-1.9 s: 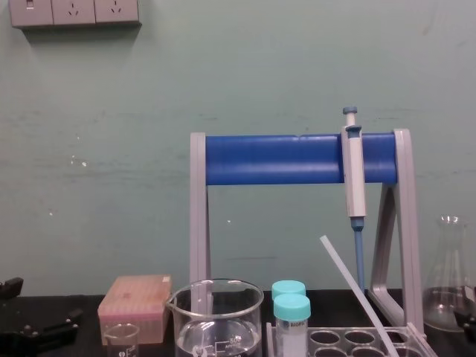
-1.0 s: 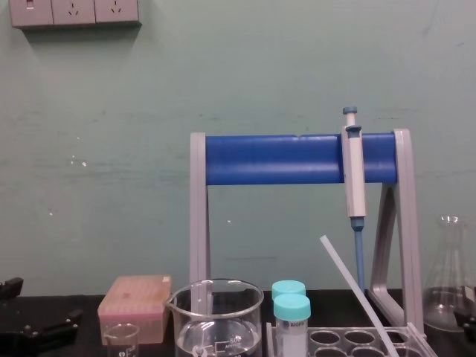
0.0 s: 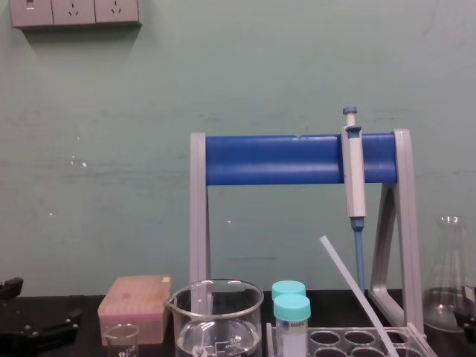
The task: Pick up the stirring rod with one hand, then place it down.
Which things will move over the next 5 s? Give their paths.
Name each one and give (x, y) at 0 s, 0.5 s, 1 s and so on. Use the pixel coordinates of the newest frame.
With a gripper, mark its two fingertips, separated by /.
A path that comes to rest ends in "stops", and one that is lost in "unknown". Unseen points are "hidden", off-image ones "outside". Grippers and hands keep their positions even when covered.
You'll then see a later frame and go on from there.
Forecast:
white stirring rod: (369, 313) (369, 313) (369, 313) (369, 313) (369, 313) (369, 313) (369, 313) (369, 313) (369, 313) (370, 313) (371, 303)
right black gripper: (457, 316)/(475, 293) (457, 316)/(475, 293) (452, 303)/(475, 285) (400, 259)/(439, 227) (349, 236)/(388, 201) (328, 249)/(362, 234) (326, 275)/(359, 261) (322, 279)/(354, 265) (325, 277)/(350, 266) (329, 275)/(346, 267) (334, 261)/(346, 255)

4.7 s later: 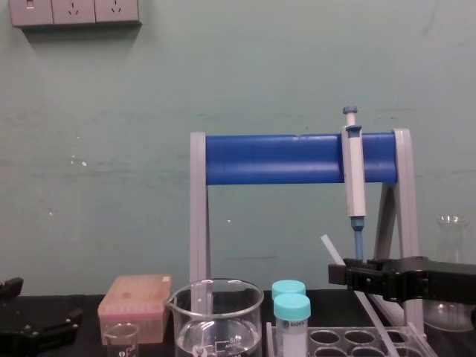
white stirring rod: (370, 312) (372, 294) (373, 276) (378, 256) (395, 231) (411, 207) (413, 201) stops
right black gripper: (331, 274)/(344, 267) (336, 249)/(348, 244) (342, 225)/(352, 221) (350, 201)/(359, 197) (372, 177)/(383, 173) (394, 154)/(407, 148) (397, 148)/(410, 142) stops

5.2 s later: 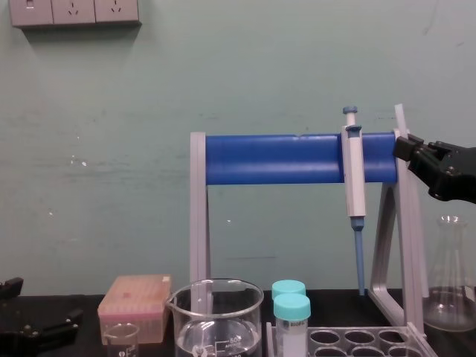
white stirring rod: (412, 201) (412, 201) (412, 201) (412, 201) (411, 205) (408, 213) (389, 237) (382, 259) (377, 281) (375, 298) (374, 304)
right black gripper: (396, 148)/(409, 141) (396, 148)/(409, 141) (396, 148)/(409, 141) (396, 148)/(409, 141) (393, 151)/(407, 145) (389, 157)/(402, 150) (369, 178)/(382, 173) (361, 200)/(373, 195) (353, 225)/(366, 220) (350, 245)/(362, 239) (346, 251)/(361, 243)

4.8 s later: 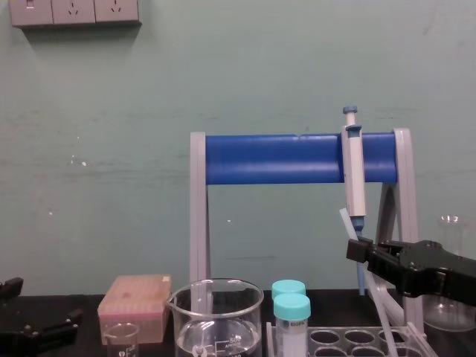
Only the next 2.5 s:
white stirring rod: (375, 302) (373, 308) (372, 313) stops
right black gripper: (349, 250)/(361, 244) (342, 252)/(360, 241) (335, 254)/(358, 238) (367, 257)/(400, 243) (399, 261)/(441, 249) (418, 263)/(466, 252)

